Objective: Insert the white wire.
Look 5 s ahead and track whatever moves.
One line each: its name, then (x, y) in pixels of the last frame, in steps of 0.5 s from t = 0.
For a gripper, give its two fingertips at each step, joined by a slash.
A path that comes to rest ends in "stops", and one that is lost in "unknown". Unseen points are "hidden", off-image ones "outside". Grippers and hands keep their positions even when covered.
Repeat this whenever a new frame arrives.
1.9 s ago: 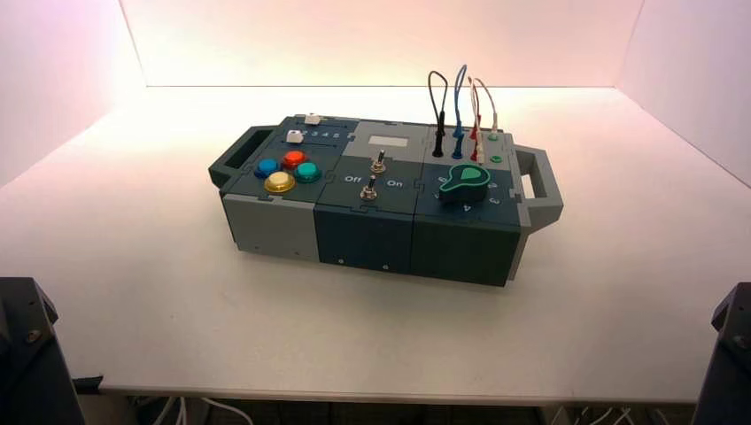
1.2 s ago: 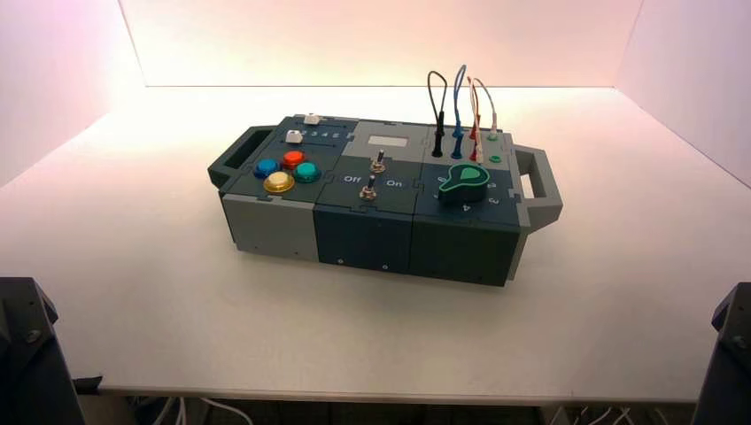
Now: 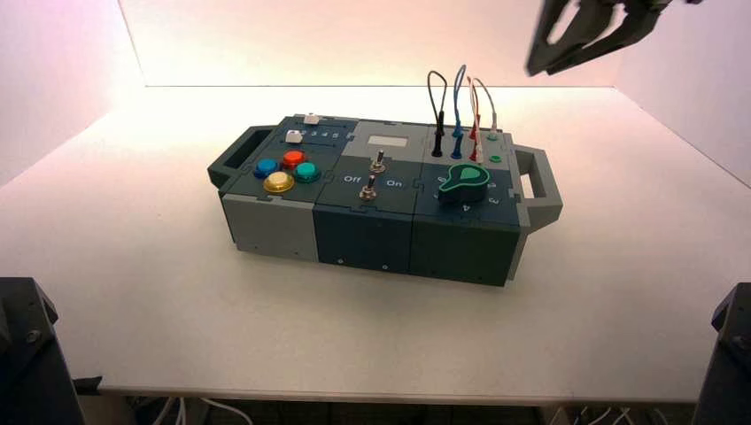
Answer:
white wire: (482, 119) (482, 119) (482, 119) (482, 119) (482, 119) (482, 119) (484, 116) (494, 108) (495, 106) (500, 103) (499, 110)
robot's right gripper: (521, 55)/(577, 58) (465, 111)/(532, 110) (453, 128)/(518, 124) (449, 137)/(509, 129) (445, 142)/(502, 133) (458, 147)/(491, 140) (468, 138)/(474, 136) (493, 111)/(500, 111) (497, 111)/(504, 110) (504, 105)/(511, 104) (501, 119)/(508, 118)

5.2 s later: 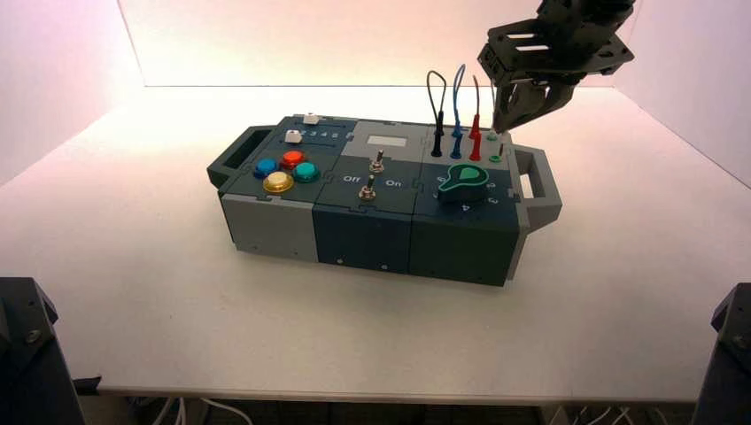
robot's right gripper: (501, 120)/(508, 119) (499, 126)/(506, 125) (498, 122)/(505, 121) (500, 123)/(506, 122) (498, 119)/(504, 118) (496, 123)/(502, 122) (495, 123)/(501, 122) (495, 123)/(501, 122) (495, 123)/(501, 122) (495, 126)/(501, 126) (491, 134)/(497, 133)

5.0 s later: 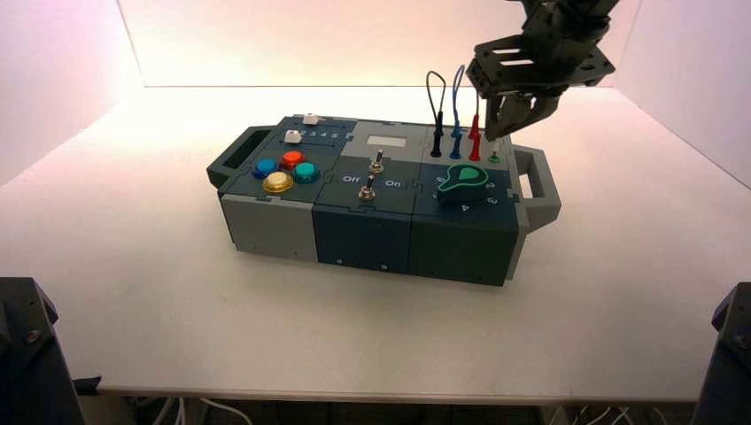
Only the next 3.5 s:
robot's right gripper: (491, 134)/(497, 133) (482, 141)/(489, 140) (487, 142)/(493, 141) (492, 144)/(498, 142) (491, 150)/(497, 149) (488, 151)/(507, 147) (483, 143)/(529, 134) unknown

